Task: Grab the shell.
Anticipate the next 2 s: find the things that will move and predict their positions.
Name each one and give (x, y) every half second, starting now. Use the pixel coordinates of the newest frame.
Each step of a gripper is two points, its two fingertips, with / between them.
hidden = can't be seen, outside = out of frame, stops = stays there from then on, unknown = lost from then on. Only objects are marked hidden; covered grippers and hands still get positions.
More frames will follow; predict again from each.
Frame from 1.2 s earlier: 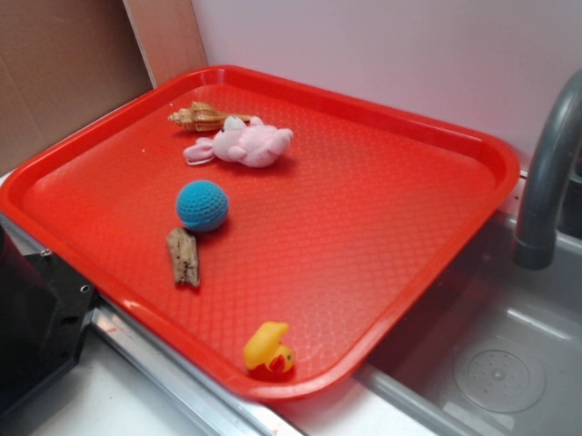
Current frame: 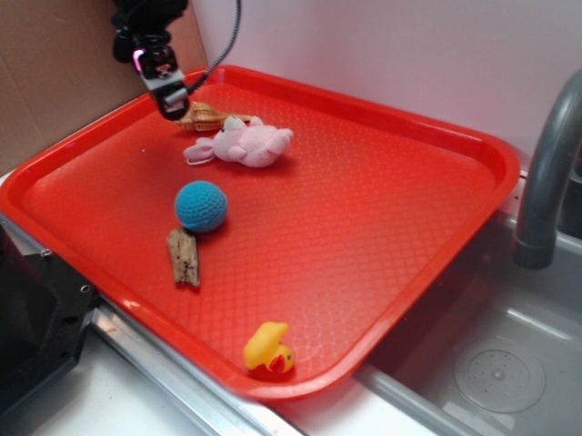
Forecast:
robot's right gripper: (155, 74)/(177, 107) (187, 101)/(199, 129) (191, 110)/(206, 138) (210, 121)/(220, 140) (184, 110)/(195, 130)

